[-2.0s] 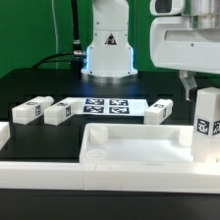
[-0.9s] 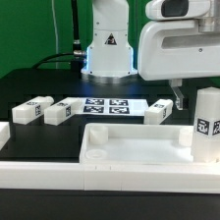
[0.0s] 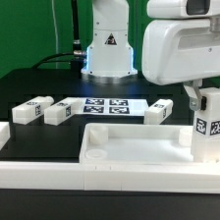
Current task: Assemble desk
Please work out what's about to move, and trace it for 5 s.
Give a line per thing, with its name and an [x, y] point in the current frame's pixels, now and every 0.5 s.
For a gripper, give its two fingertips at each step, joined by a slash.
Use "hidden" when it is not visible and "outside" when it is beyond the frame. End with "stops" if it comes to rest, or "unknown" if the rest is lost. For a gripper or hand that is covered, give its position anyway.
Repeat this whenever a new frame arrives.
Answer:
gripper: [200, 109]/[218, 105] [201, 108]/[218, 106] [200, 106]/outside [201, 105]/outside [195, 104]/outside [188, 106]/outside [188, 109]/outside [192, 112]/outside [197, 111]/[218, 104] [200, 109]/[217, 106] [199, 107]/[218, 107]

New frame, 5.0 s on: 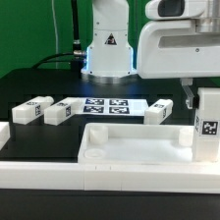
white square tabletop: [147, 145] [138, 142] [136, 142] stops
white table leg: [207, 125] [192, 125] stops
gripper: [199, 107]/[218, 107] [186, 106]/[207, 108] [174, 105]/[213, 110] [163, 83]/[207, 85] [154, 86]/[196, 88] [153, 88]/[192, 90] [136, 92]/[171, 94] [129, 104]/[162, 106] [131, 107]/[163, 110] [129, 103]/[160, 105] [130, 102]/[160, 105]

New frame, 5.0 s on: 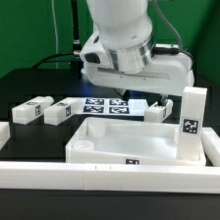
white table leg: [158, 112] [158, 112] [158, 112] [158, 112] [158, 112] [155, 110] [142, 102] [136, 95] [130, 88] [125, 87] [120, 85]
gripper: [130, 102]/[160, 105] [130, 104]/[160, 107] [133, 106]/[162, 110] [138, 110]/[168, 114] [141, 114]/[167, 118] [147, 115]/[160, 117] [129, 98]/[142, 99] [125, 98]/[139, 98] [116, 82]/[132, 80] [113, 80]/[130, 79] [105, 60]/[125, 58]

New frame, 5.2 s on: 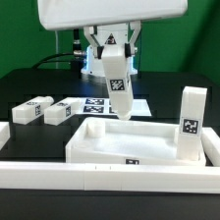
white table leg: [118, 81] [109, 88] [88, 94] [81, 100] [84, 101] [84, 102] [84, 100] [84, 104] [84, 108] stops
gripper: [105, 60]/[125, 58] [97, 60]/[117, 60] [78, 63]/[99, 63] [73, 69]/[93, 71] [75, 71]/[95, 72] [76, 72]/[96, 74] [75, 72]/[95, 73] [74, 75]/[94, 76] [75, 82]/[95, 83] [75, 83]/[94, 84] [65, 82]/[104, 85]

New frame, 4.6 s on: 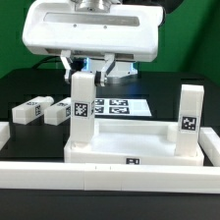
white square tabletop: [133, 143] [133, 143] [133, 143] [133, 143] [133, 143] [133, 143] [133, 143] [135, 143] [137, 143] [140, 142] [141, 142]
white table leg: [189, 121] [189, 121] [189, 121] [189, 121] [189, 121] [189, 121] [190, 120] [192, 120] [195, 119] [198, 118] [199, 116]
white table leg: [82, 110] [84, 110] [84, 110] [84, 110] [84, 110] [84, 110] [83, 110] [84, 110] [87, 110] [89, 110] [93, 110]
gripper: [75, 83]/[94, 84] [64, 81]/[106, 85] [60, 68]/[104, 70] [63, 77]/[106, 79] [67, 85]/[109, 84] [68, 90]/[112, 90] [70, 92]/[99, 92] [73, 93]/[93, 92] [77, 92]/[95, 93] [82, 93]/[94, 95] [95, 93]/[100, 97]

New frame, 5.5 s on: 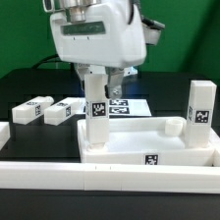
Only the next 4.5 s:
gripper: [90, 92]/[110, 97] [85, 94]/[121, 95] [82, 98]/[124, 97] [75, 99]/[118, 95] [81, 98]/[108, 96] [85, 98]/[105, 97] [84, 98]/[101, 98] [86, 98]/[97, 99] [88, 97]/[100, 100] [82, 96]/[120, 96]

